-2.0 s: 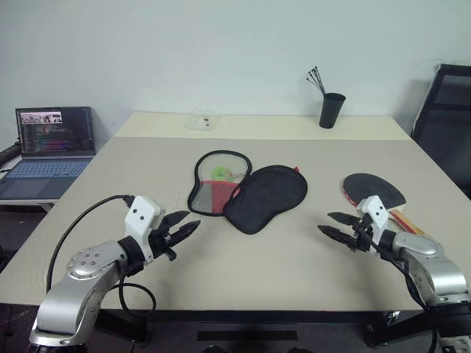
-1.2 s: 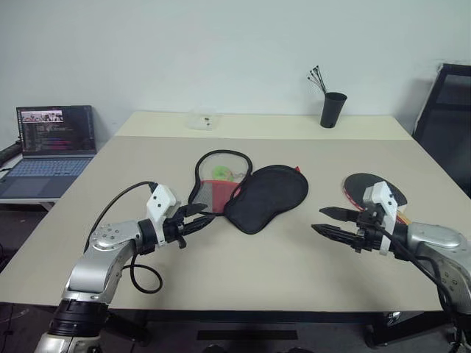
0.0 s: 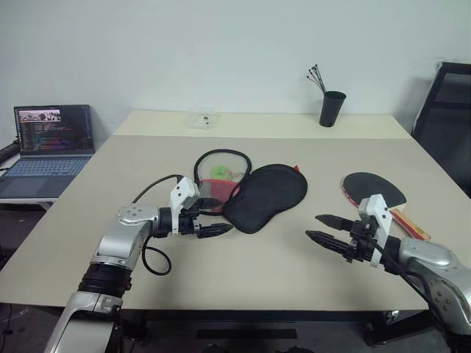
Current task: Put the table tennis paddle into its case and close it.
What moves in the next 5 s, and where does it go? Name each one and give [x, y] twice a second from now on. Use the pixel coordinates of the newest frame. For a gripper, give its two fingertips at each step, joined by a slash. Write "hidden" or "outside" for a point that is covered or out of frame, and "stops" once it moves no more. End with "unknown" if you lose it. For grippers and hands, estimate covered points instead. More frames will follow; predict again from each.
table tennis paddle: [380, 199] [377, 199] [376, 198] [375, 198] [375, 197] [372, 196] stops
black and red paddle case: [245, 191] [243, 191] [243, 191] [243, 192] [247, 194] [266, 197] stops
green plush zipper charm: [222, 174] [219, 173] [218, 174] [217, 174] [219, 176] [233, 179] stops
left gripper: [224, 203]/[234, 227] [199, 195]/[209, 220] [201, 195]/[211, 220] [204, 194]/[214, 220] [208, 193]/[218, 221] [217, 195]/[225, 224] [220, 195]/[229, 223] [236, 192]/[244, 219] [255, 190]/[261, 218] [264, 193]/[272, 222] [266, 196]/[274, 225]
right gripper: [315, 217]/[305, 232] [283, 215]/[271, 222] [276, 218]/[266, 223] [270, 219]/[264, 223] [277, 221]/[273, 224] [311, 215]/[308, 219] [318, 210]/[315, 213] [328, 202]/[314, 212] [336, 193]/[318, 203] [401, 203]/[375, 208] [402, 203]/[378, 209]

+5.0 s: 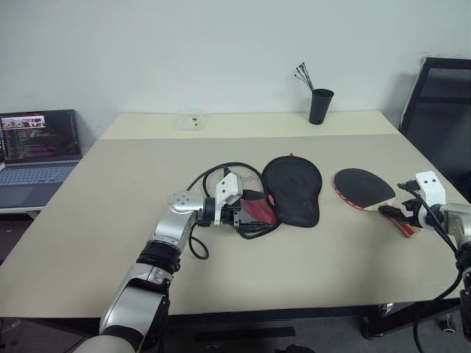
table tennis paddle: [369, 195] [369, 195] [365, 192] [308, 171] [296, 178] [293, 177] [293, 177] [293, 181] [294, 181] [294, 181] [299, 182]
left gripper: [266, 196]/[274, 225] [263, 194]/[271, 224] [263, 194]/[270, 224] [255, 196]/[263, 226] [253, 197]/[261, 226] [251, 198]/[260, 227] [250, 198]/[260, 226] [245, 198]/[255, 225] [222, 200]/[235, 224] [210, 201]/[224, 224] [217, 204]/[224, 215]
right gripper: [402, 203]/[378, 209] [392, 208]/[372, 215] [383, 207]/[373, 211] [321, 190]/[315, 193] [306, 196]/[300, 199] [301, 193]/[295, 196] [302, 192]/[295, 195] [303, 192]/[289, 196] [311, 191]/[289, 200] [321, 176]/[302, 190] [321, 180]/[305, 199]

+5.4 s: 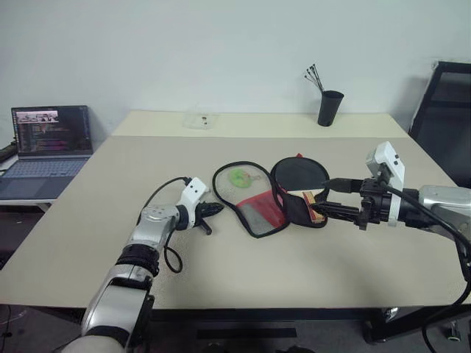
table tennis paddle: [303, 183] [301, 182] [297, 181] [296, 181] [298, 182] [295, 181] [291, 182] [286, 183] [271, 201] [254, 223] [252, 235]
black and red paddle case: [274, 196] [280, 193] [289, 190] [294, 188] [295, 188] [293, 188] [289, 188] [285, 188] [269, 207] [252, 232] [251, 247]
green plush zipper charm: [240, 178] hidden hidden hidden [236, 178] [233, 178] [230, 180] [227, 182] [221, 187] [217, 194] [212, 204]
left gripper: [222, 205]/[224, 207] [244, 192]/[246, 194] [267, 179]/[269, 182] [262, 170]/[263, 173] [231, 169]/[233, 172] [226, 170]/[227, 173] [224, 173]/[225, 176] [222, 176]/[224, 178] [211, 214]/[214, 217] [205, 247]/[207, 251] [204, 251]/[206, 254]
right gripper: [321, 183]/[308, 206] [330, 186]/[314, 205] [342, 189]/[323, 205] [343, 187]/[321, 197] [329, 186]/[308, 190] [322, 190]/[302, 192] [311, 193]/[299, 195] [300, 195]/[295, 198] [283, 215]/[278, 219] [265, 240]/[260, 244] [266, 254]/[262, 258]

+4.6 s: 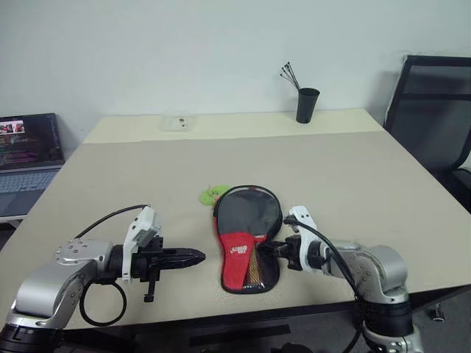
table tennis paddle: [250, 227] [252, 238] stops
black and red paddle case: [248, 237] [252, 249] stops
green plush zipper charm: [216, 196] [211, 207] [212, 207] [212, 207] [212, 207] [212, 205] [212, 204] [211, 201] [216, 194] [230, 181] hidden
left gripper: [204, 254]/[206, 257] [205, 250]/[206, 253] [202, 232]/[204, 235] [191, 210]/[198, 218] [191, 190]/[208, 203] [204, 197]/[219, 209] [209, 202]/[218, 209] [211, 202]/[215, 206] [215, 195]/[219, 199] [226, 184]/[230, 187] [266, 180]/[268, 183]
right gripper: [261, 245]/[257, 249] [267, 257]/[263, 260] [292, 243]/[269, 258] [263, 220]/[245, 240] [253, 215]/[236, 236] [252, 214]/[234, 235] [249, 218]/[231, 239] [246, 226]/[229, 245] [250, 227]/[233, 244] [251, 228]/[234, 245] [253, 229]/[235, 248]

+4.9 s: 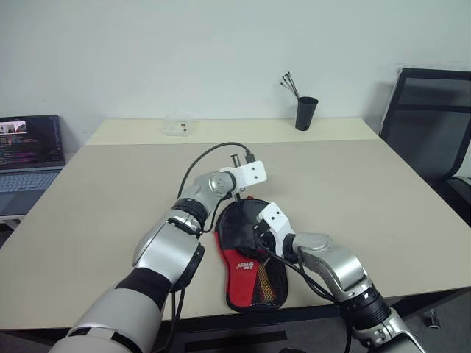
table tennis paddle: [253, 239] [253, 239] [253, 239] [253, 239] [253, 239] [253, 239] [253, 239] [253, 239] [261, 241] [267, 243] [273, 248]
black and red paddle case: [252, 251] [252, 251] [252, 251] [252, 251] [252, 251] [252, 251] [252, 251] [252, 251] [259, 252] [264, 255] [269, 259]
green plush zipper charm: hidden [302, 190] [297, 202] [293, 200] [292, 200] [292, 200] [292, 200] [294, 198] [313, 214] [324, 246] [325, 288]
left gripper: [254, 177]/[257, 180] [300, 191]/[303, 194] [295, 193]/[299, 200] [281, 166]/[289, 187] [243, 202]/[252, 224] [249, 210]/[259, 230] [249, 213]/[259, 234] [258, 216]/[266, 240] [263, 221]/[270, 246] [268, 224]/[275, 249] [275, 225]/[283, 252]
right gripper: [253, 229]/[235, 248] [253, 231]/[235, 250] [251, 234]/[234, 253] [256, 239]/[238, 261] [296, 223]/[281, 244] [304, 184]/[284, 196] [300, 187]/[286, 196] [294, 193]/[288, 198] [315, 208]/[310, 213] [327, 239]/[323, 244] [327, 279]/[322, 285]

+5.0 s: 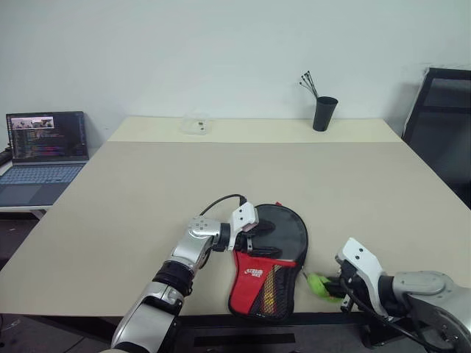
table tennis paddle: [273, 248] [274, 250] [272, 249] [268, 249] [264, 249] [260, 246] [253, 241] stops
black and red paddle case: [269, 259] [269, 263] [266, 262] [264, 261] [261, 260] [257, 258] [252, 254] stops
green plush zipper charm: [325, 288] [319, 290] [314, 279] [312, 278] [309, 277] [308, 273] [306, 267] [307, 265] [309, 266] stops
left gripper: [275, 225]/[283, 252] [276, 225]/[283, 252] [273, 224]/[281, 249] [254, 213]/[263, 237] [236, 203]/[245, 225] [232, 201]/[241, 223] [231, 201]/[241, 224] [237, 206]/[247, 228] [249, 210]/[259, 232] [263, 216]/[270, 240] [264, 226]/[271, 250]
right gripper: [327, 279]/[322, 285] [321, 279]/[316, 285] [319, 246]/[309, 257] [309, 234]/[299, 242] [299, 222]/[290, 227] [285, 211]/[279, 215] [270, 199]/[264, 202] [272, 195]/[262, 202] [299, 227]/[286, 245] [312, 248]/[299, 270] [312, 250]/[301, 270]

